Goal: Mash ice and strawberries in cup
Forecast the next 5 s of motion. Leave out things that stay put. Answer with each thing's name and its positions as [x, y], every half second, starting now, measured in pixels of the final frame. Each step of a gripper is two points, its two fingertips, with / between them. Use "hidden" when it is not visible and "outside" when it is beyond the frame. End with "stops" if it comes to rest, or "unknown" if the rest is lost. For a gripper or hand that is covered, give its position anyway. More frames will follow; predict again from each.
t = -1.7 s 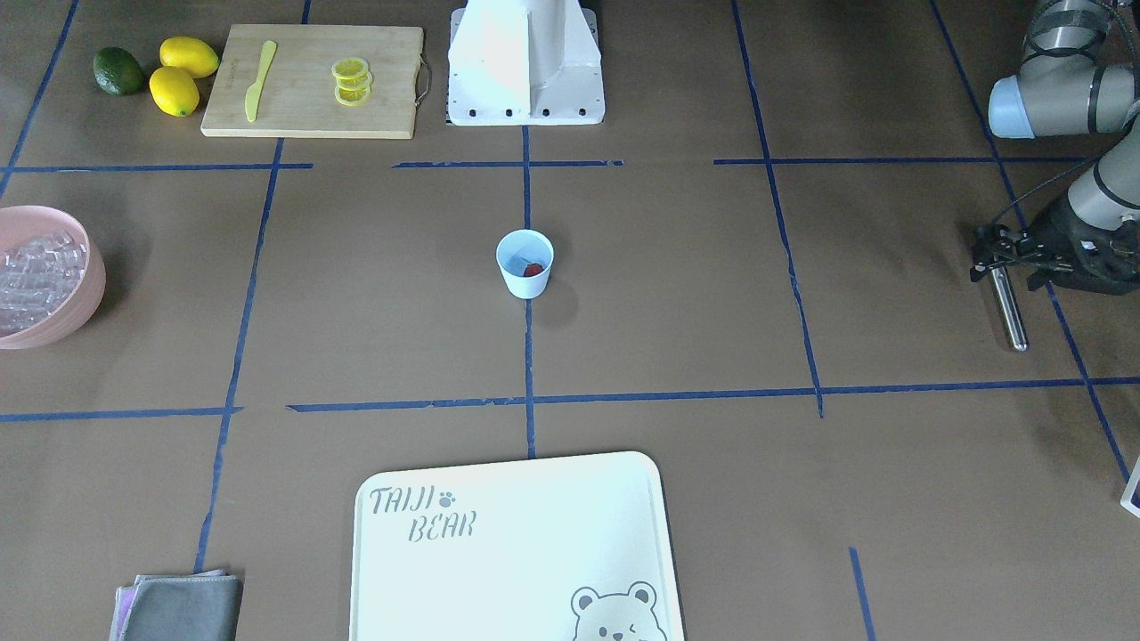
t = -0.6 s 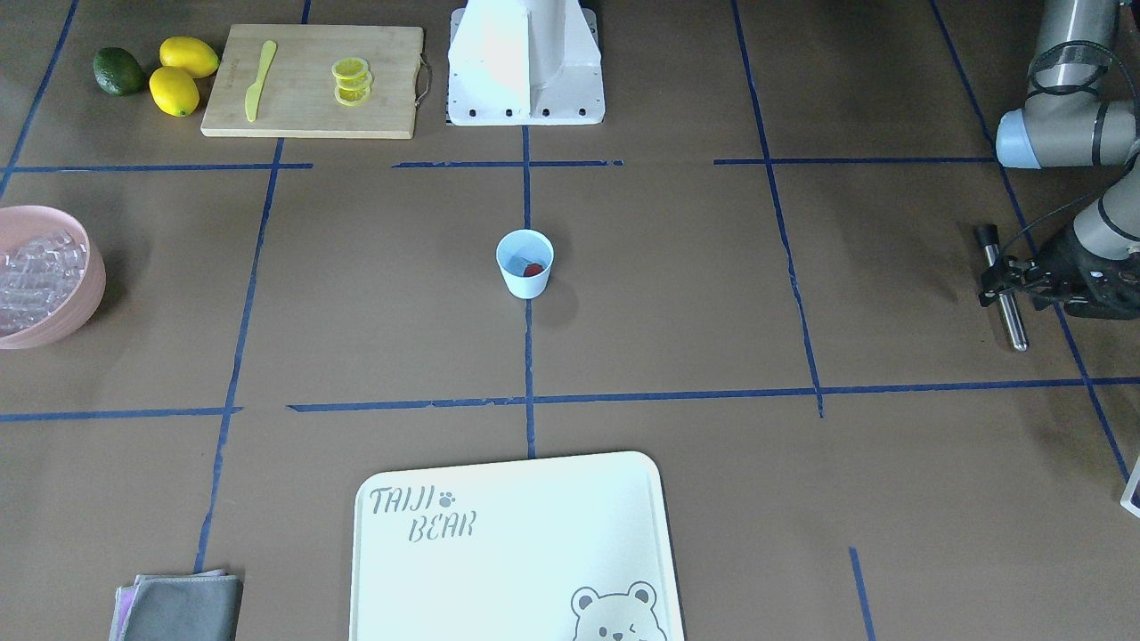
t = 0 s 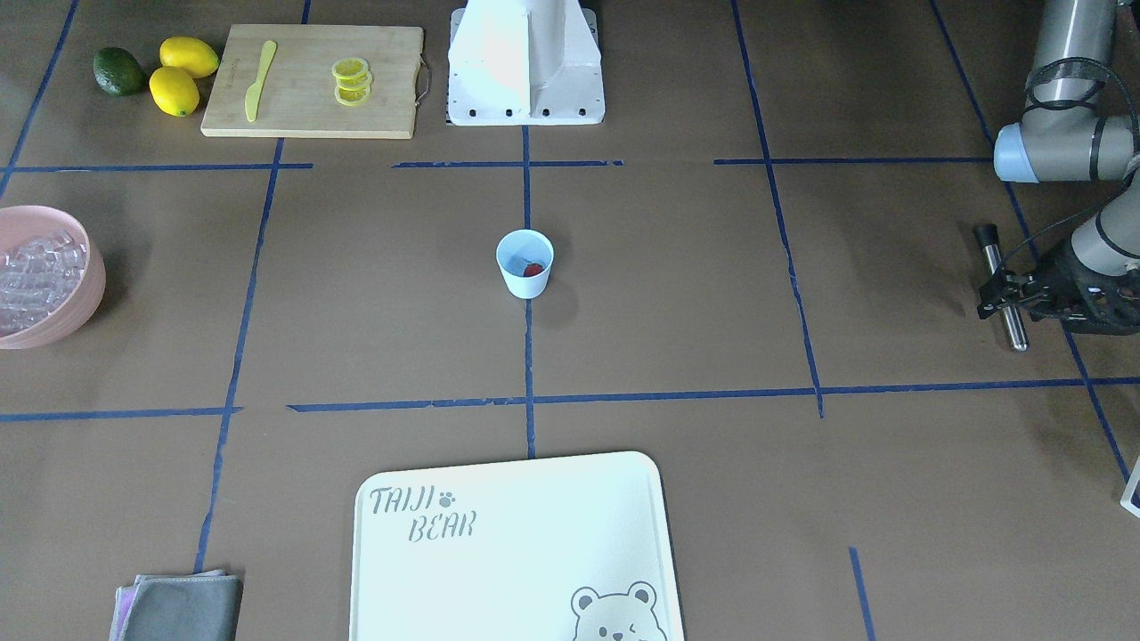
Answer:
steel muddler with black tip: [1003, 287] [1003, 287] [1003, 287] [994, 280] [983, 272] [890, 262] [731, 249] [571, 236] [528, 230] [518, 226] [511, 223]
robot's left gripper: [1026, 316]/[978, 314] [1028, 317]/[985, 315] [1023, 316]/[991, 316] [1015, 314]/[992, 314] [997, 307]/[981, 306] [906, 289]/[887, 283] [690, 241]/[670, 227] [554, 249]/[535, 232] [516, 243]/[498, 223] [507, 237]/[490, 218] [507, 227]/[491, 208]

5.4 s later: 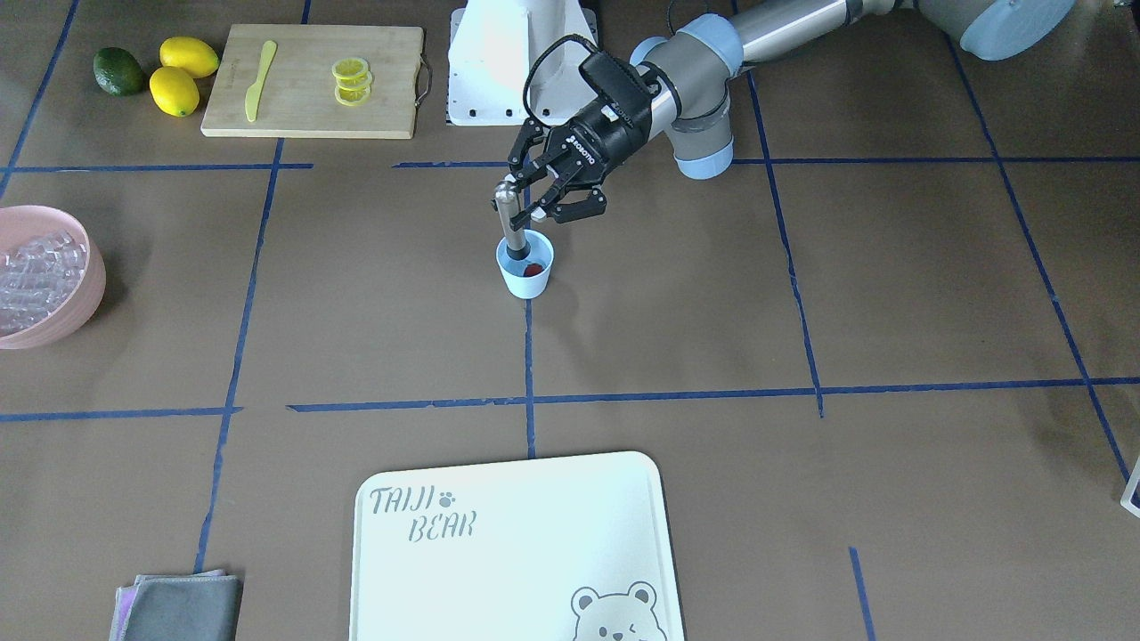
steel muddler with black tip: [511, 223] [512, 225] [511, 222] [503, 209] [519, 219] [546, 240] [597, 270] [768, 333] [929, 278] [1006, 253] [1041, 243]
robot's left gripper: [506, 230]/[491, 212] [506, 231]/[491, 214] [504, 226]/[490, 210] [494, 209]/[479, 191] [488, 201]/[471, 184] [500, 213]/[482, 197] [587, 291]/[564, 279] [785, 352]/[761, 343] [970, 313]/[949, 309] [1042, 264]/[1024, 263] [1058, 259]/[1040, 260]

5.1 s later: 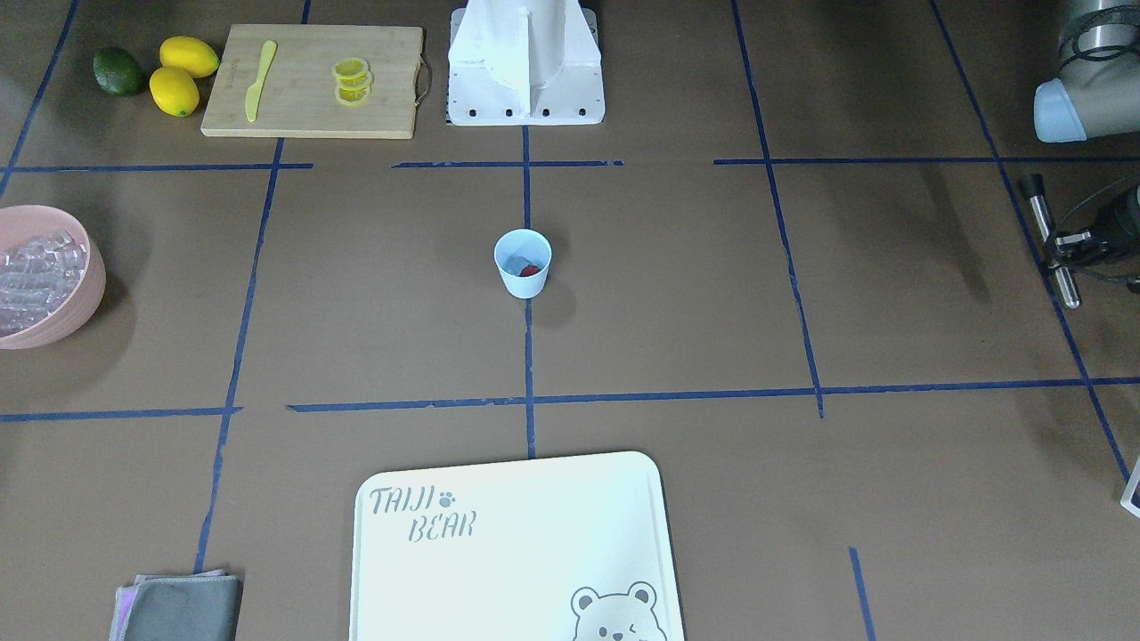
steel muddler with black tip: [1051, 240] [1050, 261] [1034, 274] [1020, 278] stops
robot's left gripper: [1058, 269]/[1040, 270] [1055, 292]/[1037, 293] [1038, 305]/[1020, 306] [1026, 307]/[1008, 308] [1026, 307]/[1000, 307] [1043, 301]/[985, 298] [1104, 278]/[1045, 264] outside outside outside outside

